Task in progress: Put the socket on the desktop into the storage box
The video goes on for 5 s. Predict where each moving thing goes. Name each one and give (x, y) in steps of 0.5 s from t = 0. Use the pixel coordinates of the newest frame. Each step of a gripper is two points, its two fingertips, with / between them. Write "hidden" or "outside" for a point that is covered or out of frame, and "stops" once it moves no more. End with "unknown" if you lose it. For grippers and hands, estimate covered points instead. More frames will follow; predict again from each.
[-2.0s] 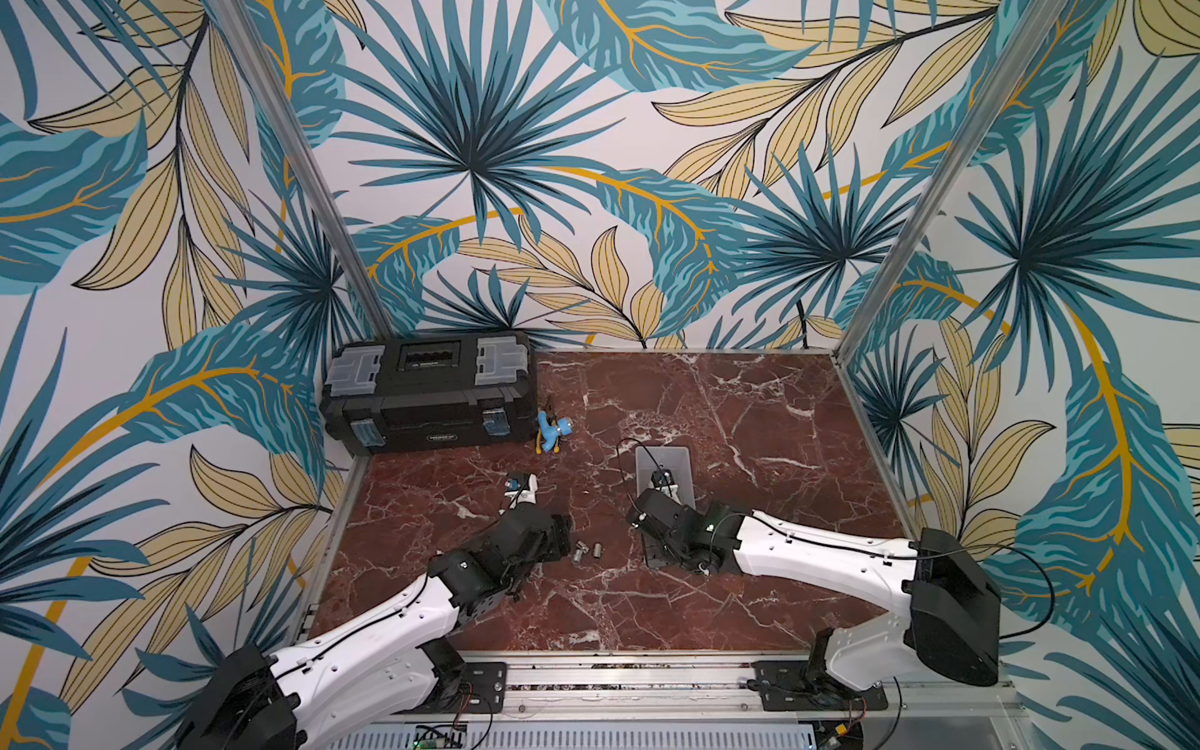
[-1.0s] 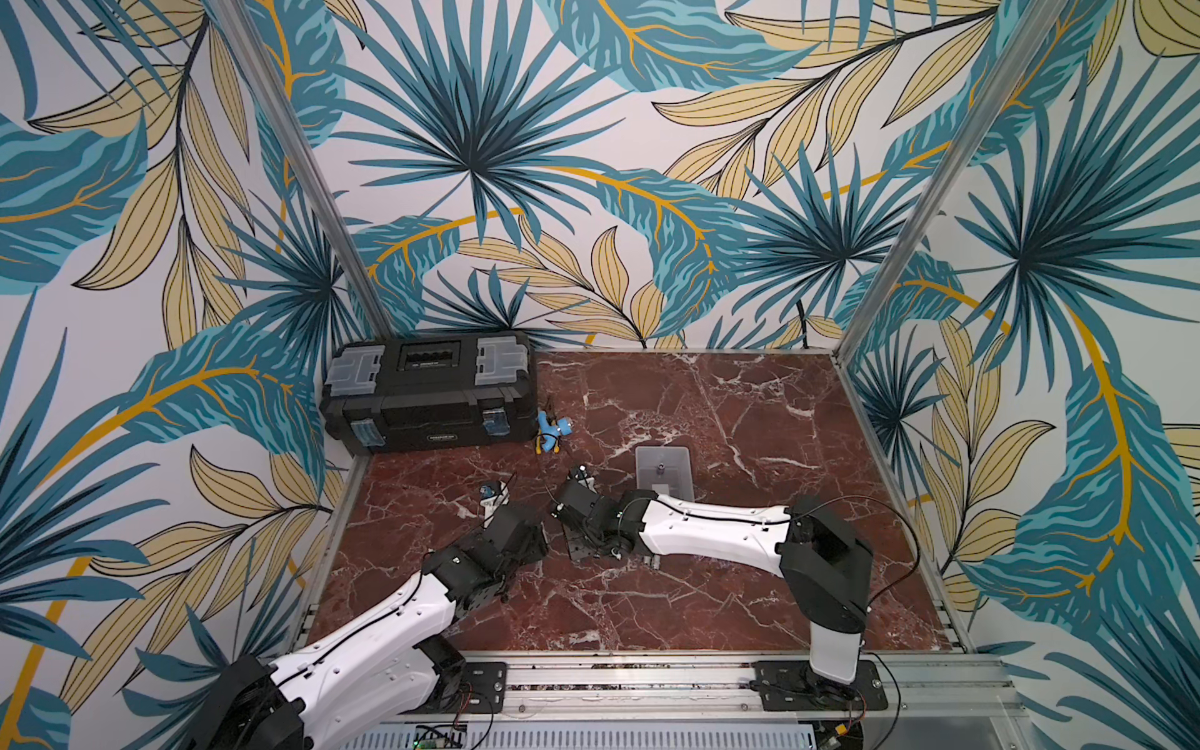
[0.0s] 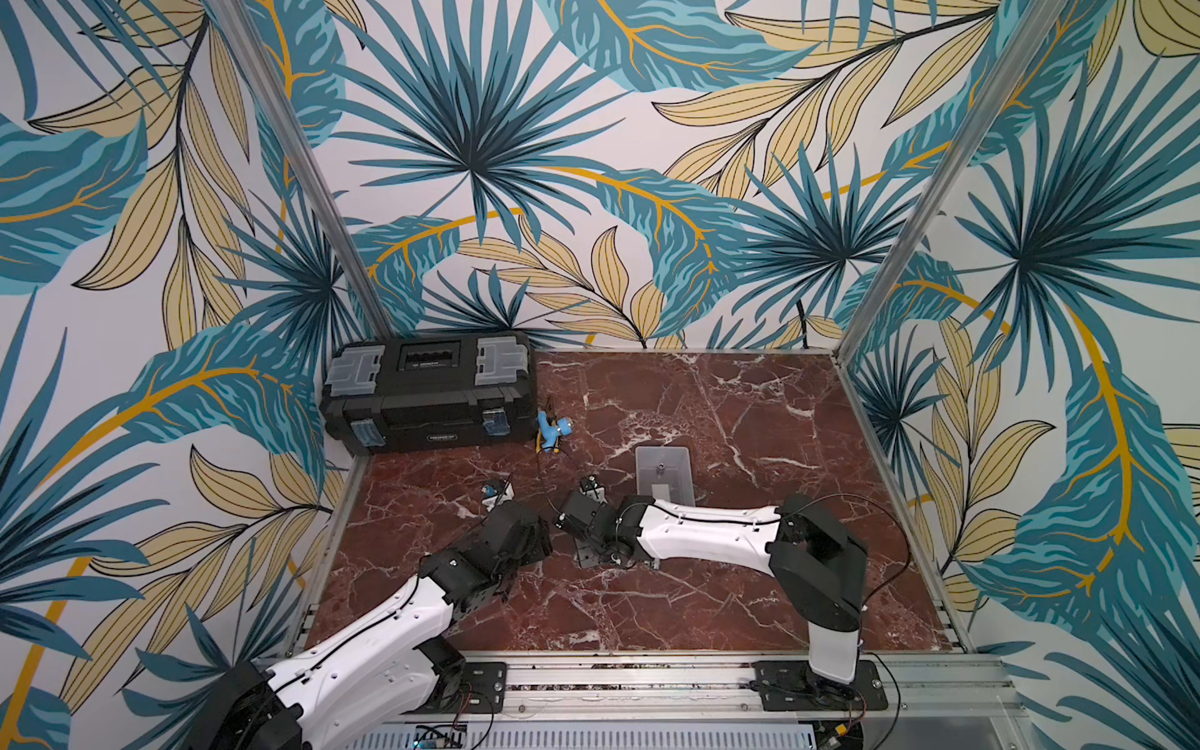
left gripper: (546, 525)/(551, 549) (548, 525)/(554, 549) (552, 524)/(558, 549) (563, 521)/(564, 548) (577, 518)/(573, 546) (594, 526)/(586, 553) (612, 538)/(599, 564) stops
right gripper: (593, 542)/(589, 562) (597, 544)/(595, 560) (599, 549)/(598, 558) (605, 556)/(605, 564) (619, 551)/(620, 558) (645, 530)/(645, 538) (663, 513)/(663, 520) (655, 501)/(655, 508) (652, 495)/(652, 502) stops

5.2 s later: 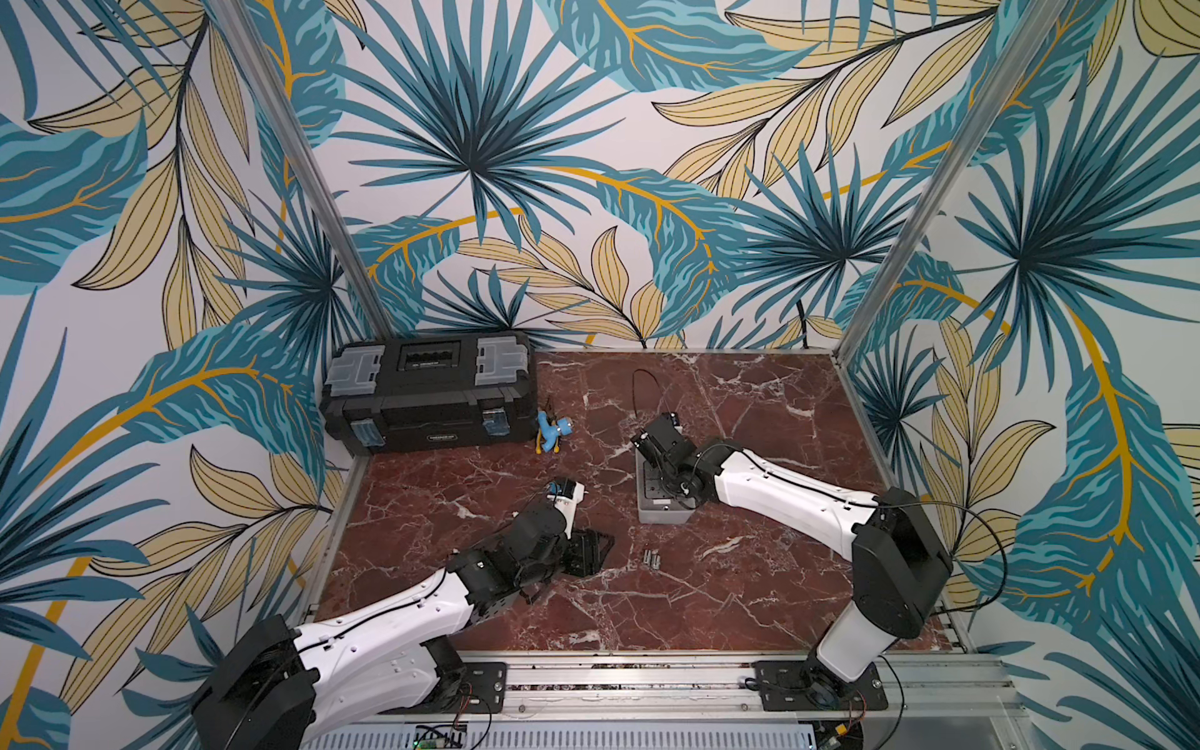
left gripper: (613, 538)/(602, 564) (611, 538)/(600, 565) (609, 537)/(598, 565) (604, 534)/(595, 563) (582, 533)/(578, 563) (549, 527)/(553, 555) stops
right gripper: (656, 486)/(656, 495) (658, 479)/(658, 491) (652, 488)/(653, 502) (629, 537)/(633, 554) (617, 545)/(622, 563) (583, 540)/(581, 559) (578, 540)/(576, 559) (578, 540)/(578, 559) (580, 541)/(580, 559) stops

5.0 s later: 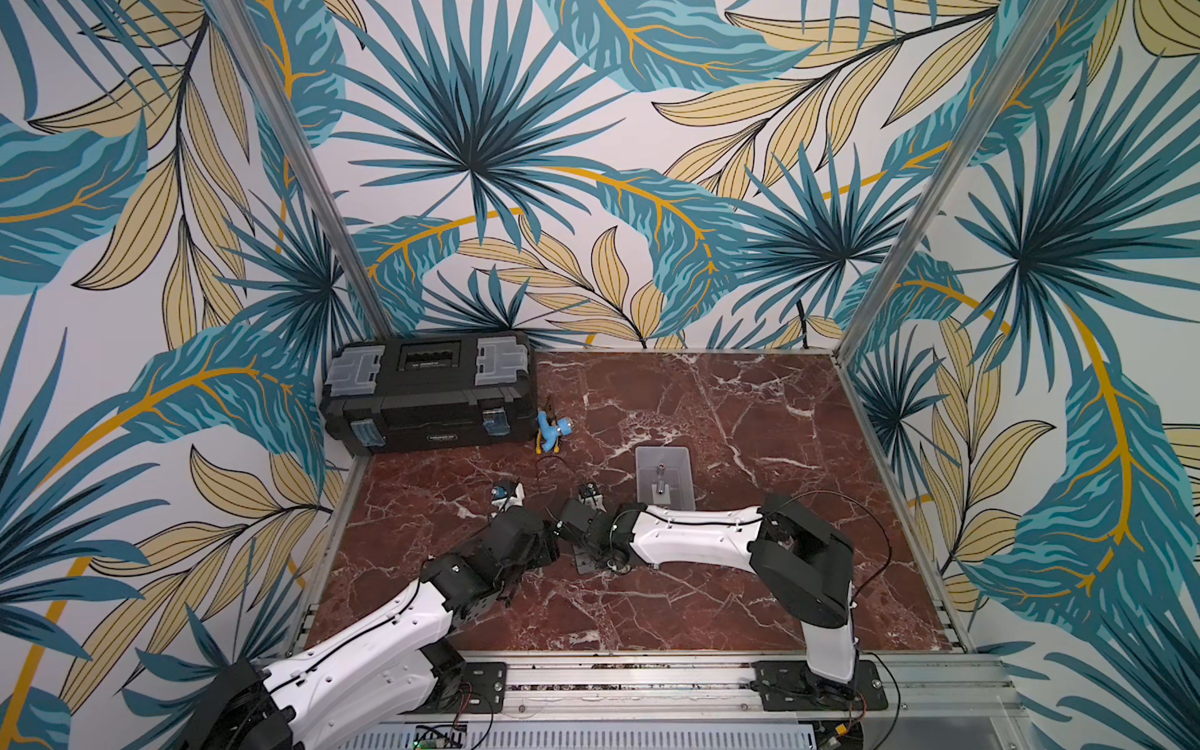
right gripper: (585, 546)/(585, 555) (598, 555)/(600, 562) (623, 527)/(624, 535) (655, 504)/(656, 511) (664, 495)/(664, 503) (655, 497)/(655, 504) (654, 497)/(654, 504) (654, 486)/(654, 494) stops

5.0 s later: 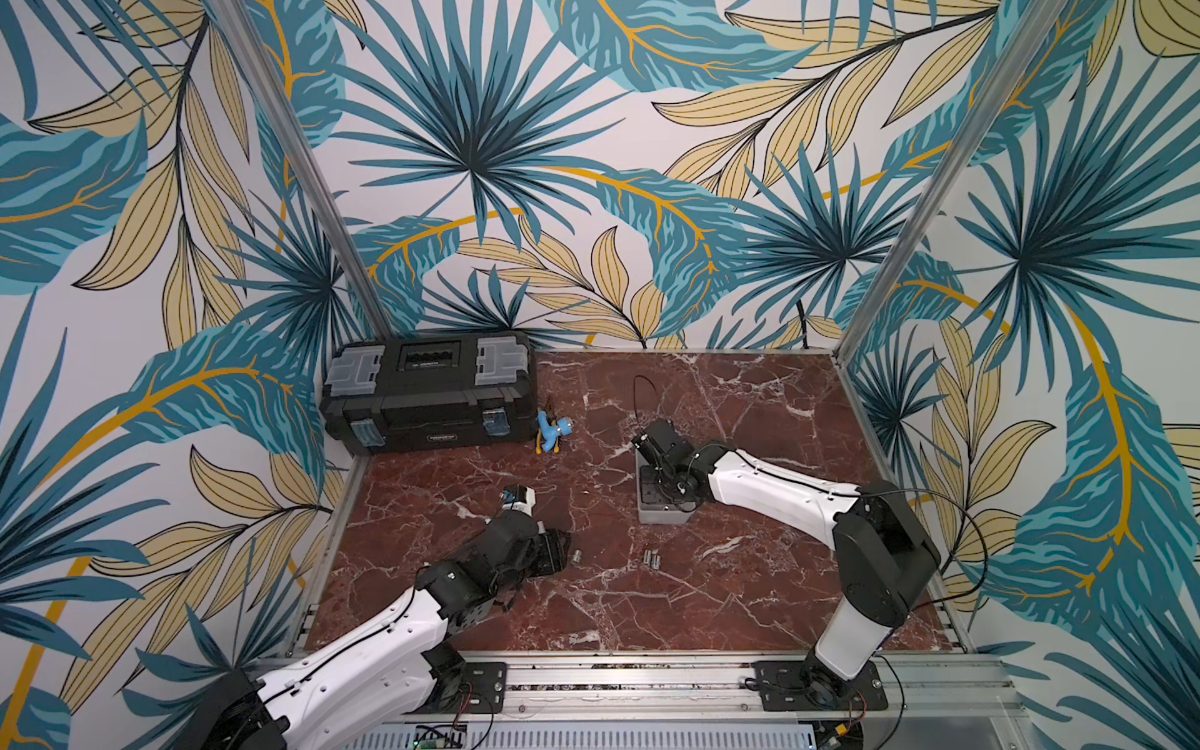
left gripper: (570, 536)/(566, 564) (570, 536)/(566, 564) (573, 538)/(569, 566) (582, 559)/(576, 585) (591, 557)/(586, 580) (588, 557)/(585, 579) (585, 555)/(583, 576) (582, 553)/(582, 572) (579, 553)/(579, 569) stops
right gripper: (662, 486)/(660, 497) (662, 484)/(660, 499) (655, 480)/(653, 496) (634, 486)/(636, 509) (642, 492)/(646, 516) stops

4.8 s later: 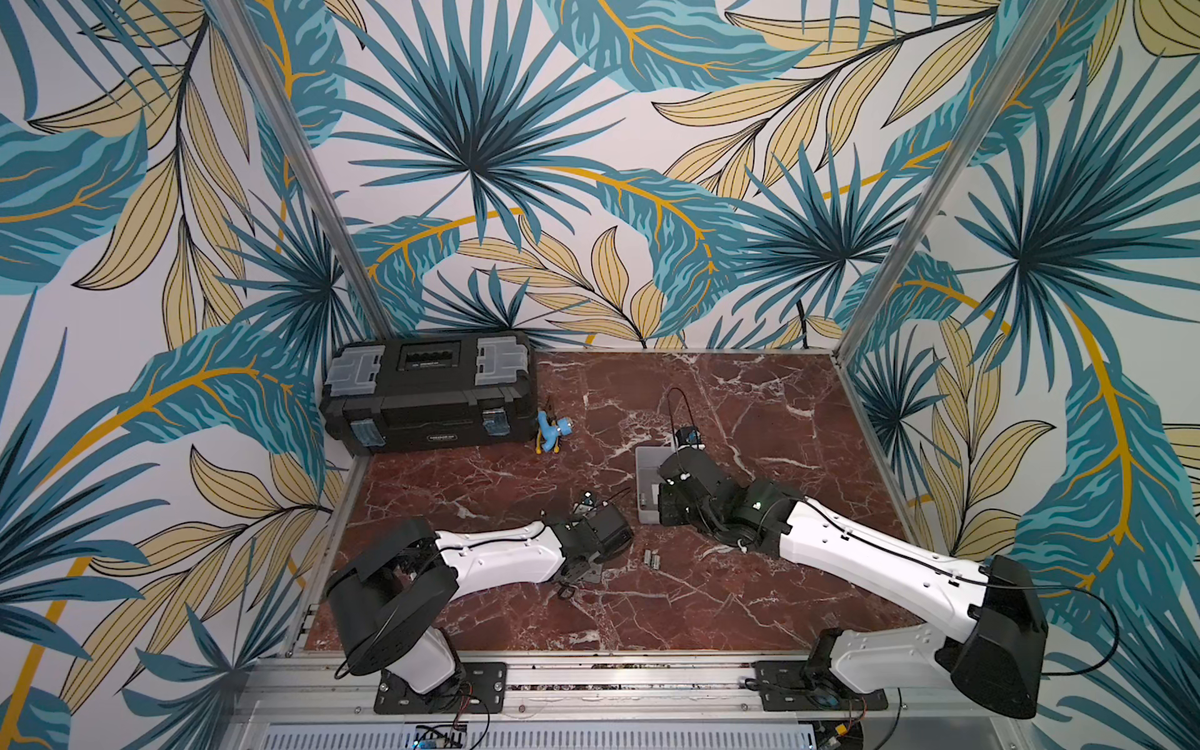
left gripper: (578, 555)/(578, 562) (591, 555)/(591, 562) (590, 548)/(590, 556) (629, 525)/(629, 533) (665, 502)/(665, 509) (671, 496)/(671, 504) (669, 491)/(668, 501) (669, 483)/(667, 496) (669, 475)/(666, 492) (608, 520)/(603, 547) (600, 526)/(595, 554)
right gripper: (660, 497)/(662, 521) (639, 491)/(643, 516) (666, 475)/(668, 497) (700, 492)/(700, 516) (710, 504)/(713, 529) (713, 516)/(717, 542) (707, 521)/(712, 547) (698, 523)/(704, 549) (689, 525)/(696, 551) (643, 548)/(650, 570) (641, 556)/(647, 578)

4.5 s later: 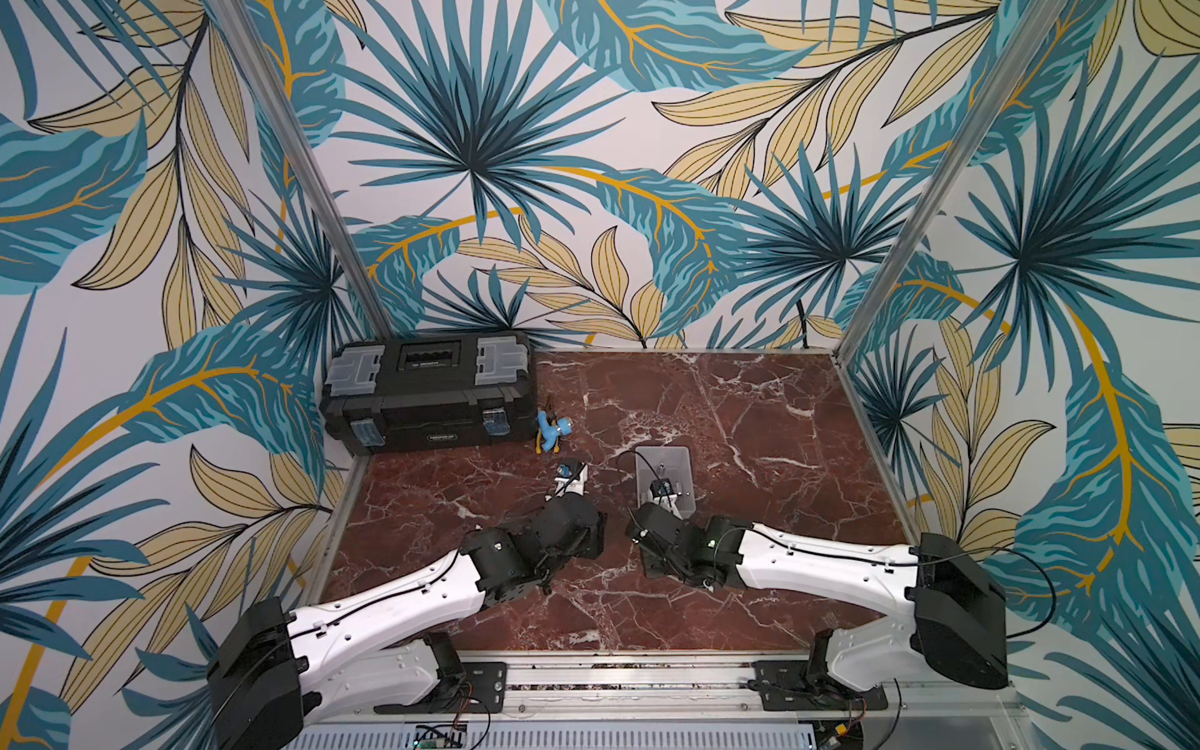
right gripper: (639, 549)/(647, 572) (641, 556)/(647, 579) (643, 563)/(647, 586) (648, 558)/(650, 581) (653, 555)/(654, 572) (654, 558)/(654, 567) (653, 557)/(655, 567) (656, 542)/(658, 551) (663, 521)/(664, 530) (670, 500)/(670, 510) (674, 483)/(674, 492)

